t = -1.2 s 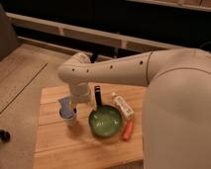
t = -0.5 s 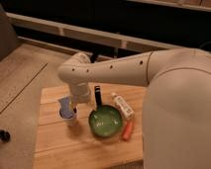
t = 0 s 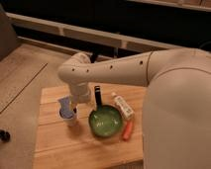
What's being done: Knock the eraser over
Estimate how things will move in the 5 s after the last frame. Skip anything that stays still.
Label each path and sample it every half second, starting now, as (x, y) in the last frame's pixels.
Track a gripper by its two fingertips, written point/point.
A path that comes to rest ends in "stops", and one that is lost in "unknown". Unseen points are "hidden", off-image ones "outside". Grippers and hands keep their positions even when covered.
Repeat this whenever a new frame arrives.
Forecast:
robot's right gripper: (74, 111)/(94, 109) (74, 111)/(94, 109) (74, 110)/(94, 108) (79, 97)/(98, 92) (85, 95)/(103, 90) (90, 96)/(108, 92) (99, 93)/(116, 88) (111, 94)/(129, 89) (117, 90)/(134, 85) (117, 89)/(134, 83) (116, 88)/(132, 82)

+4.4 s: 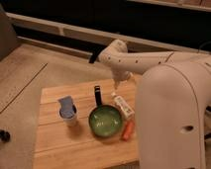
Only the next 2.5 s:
robot's right gripper: (117, 88)/(134, 83) (116, 89)/(133, 83) (115, 88)/(131, 83) (109, 87)/(124, 82) (101, 85)/(116, 80) (102, 90)/(117, 84)

